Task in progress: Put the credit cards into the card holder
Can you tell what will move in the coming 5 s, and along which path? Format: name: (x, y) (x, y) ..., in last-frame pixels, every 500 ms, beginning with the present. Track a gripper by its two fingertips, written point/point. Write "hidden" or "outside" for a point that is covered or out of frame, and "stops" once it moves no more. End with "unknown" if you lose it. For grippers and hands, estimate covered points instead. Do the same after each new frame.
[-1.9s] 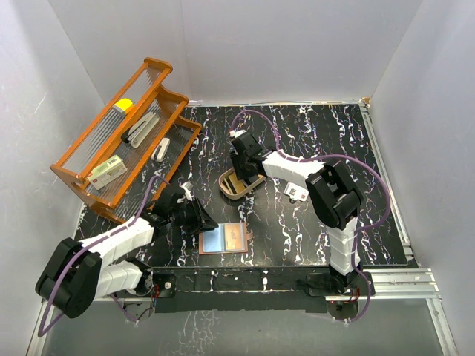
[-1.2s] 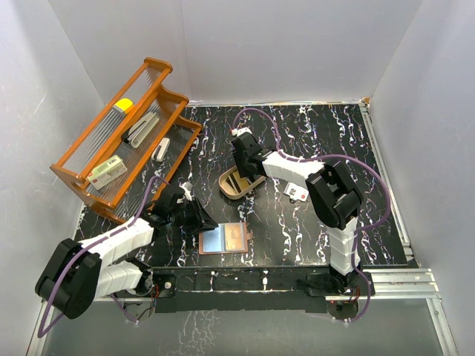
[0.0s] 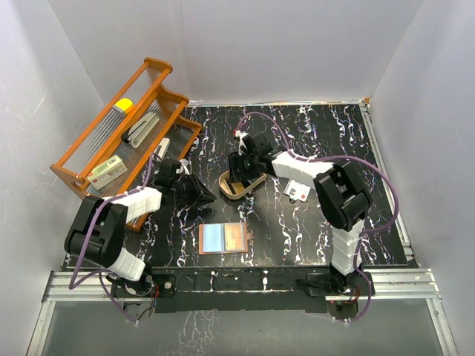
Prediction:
robot's left gripper: (213, 200)/(215, 198) (216, 200)/(217, 198) (218, 198)/(220, 196) (219, 197)/(221, 195) (219, 197)/(220, 195) (219, 197)/(221, 195) (219, 197)/(221, 195) (219, 196)/(221, 194) (219, 196)/(222, 193) (220, 195)/(222, 193) (222, 190)/(224, 188)
robot's right gripper: (230, 181)/(241, 179) (227, 182)/(240, 180) (228, 181)/(241, 178) (225, 182)/(238, 180) (221, 179)/(232, 179) (217, 186)/(226, 187) (225, 187)/(230, 186) (229, 185)/(231, 185) (235, 182)/(237, 181) (236, 178)/(239, 177) (235, 175)/(241, 174)

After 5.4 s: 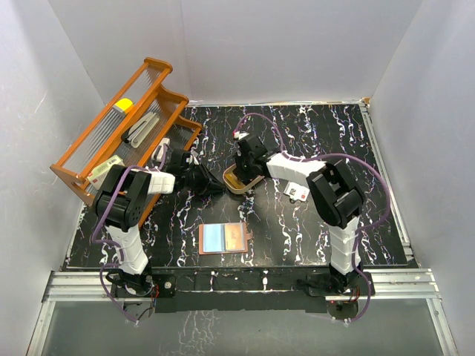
robot's right gripper: (238, 178)/(240, 178) (228, 180)/(230, 180) (229, 179)/(239, 176) (234, 171)/(251, 165) (232, 175)/(245, 171) (229, 176)/(240, 174) (228, 174)/(238, 172) (226, 177)/(232, 175) (229, 180)/(231, 179) (231, 178)/(233, 178) (233, 171)/(234, 171)

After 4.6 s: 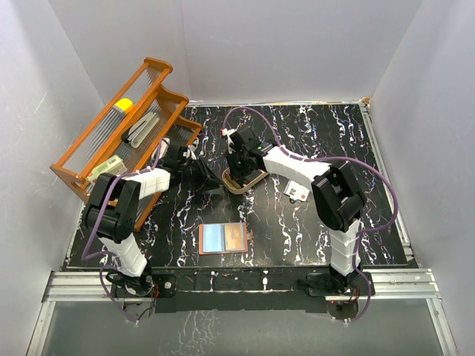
robot's right gripper: (232, 178)/(233, 178) (233, 171)/(234, 170) (230, 169)/(236, 167) (233, 173)/(244, 170) (230, 179)/(242, 175) (228, 179)/(238, 177) (228, 178)/(238, 177) (225, 177)/(234, 176) (225, 178)/(232, 178) stops

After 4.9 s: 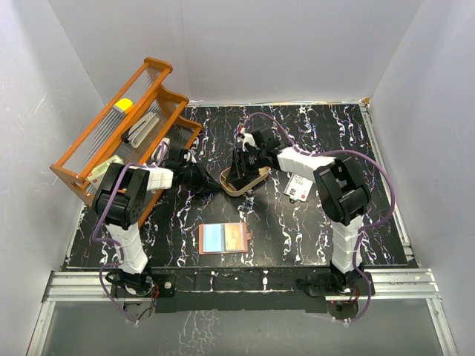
gold credit card with black stripe: (233, 182) (232, 181) (233, 177) (232, 173) (227, 176) (226, 181) (227, 185) (227, 187) stops
robot's left gripper: (220, 188)/(221, 187) (220, 188)/(221, 187) (216, 189)/(219, 186) (215, 177)/(221, 170) (220, 183)/(223, 177) (222, 179)/(222, 177) (221, 183)/(222, 182) (222, 184)/(222, 184) (221, 186)/(222, 185) (221, 188)/(221, 186) (220, 190)/(221, 189)
robot's right gripper: (227, 181)/(234, 181) (228, 181)/(229, 180) (234, 173)/(235, 172) (236, 172)/(238, 172) (232, 174)/(233, 174) (230, 177)/(230, 177) (231, 183)/(232, 184) (231, 185)/(232, 186) (231, 186)/(232, 187) (227, 183)/(228, 183) (227, 187)/(229, 188)

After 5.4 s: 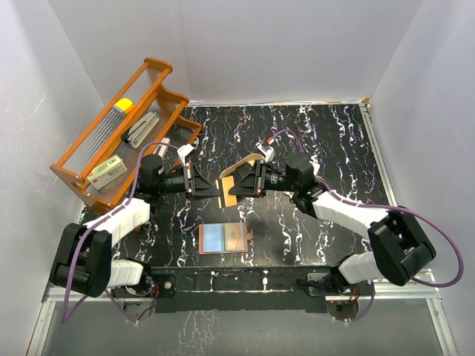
gold credit card with black stripe: (226, 192) (226, 192) (227, 194) (225, 196) (220, 209) (215, 226) (217, 234) (219, 236) stops
black credit card: hidden (230, 193) (232, 195) (236, 198) (240, 209) (247, 225) (248, 230) stops
robot's left gripper: (221, 193)/(221, 192) (220, 192)/(221, 191) (220, 193)/(220, 193) (219, 195)/(219, 194) (212, 209)/(213, 208) (209, 224)/(210, 223) (212, 232)/(212, 232) (215, 233)/(216, 232) (214, 236)/(215, 235) stops
robot's right gripper: (228, 191)/(229, 191) (231, 193)/(231, 193) (234, 195)/(234, 195) (237, 198)/(237, 198) (245, 208)/(246, 208) (249, 225)/(250, 225) (251, 229)/(252, 229) stops

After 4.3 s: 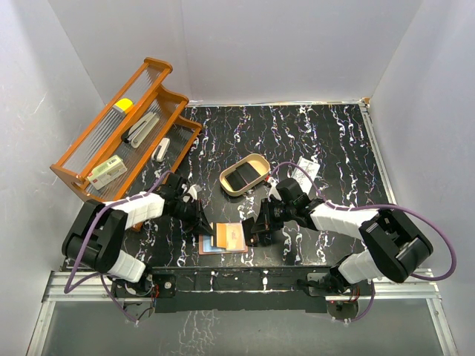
gold credit card with black stripe: (219, 235) (221, 235) (223, 236) (225, 236) (228, 236) (229, 236) (229, 236) (231, 236) (232, 236) stops
robot's left gripper: (213, 234)/(214, 234) (214, 238)/(214, 238) (216, 237)/(216, 236) (220, 235)/(221, 234) (216, 230)/(223, 226) (218, 231)/(223, 228) (226, 231)/(229, 230) (215, 229)/(215, 228) (218, 232)/(218, 232) (225, 233)/(226, 233) (222, 232)/(225, 231)

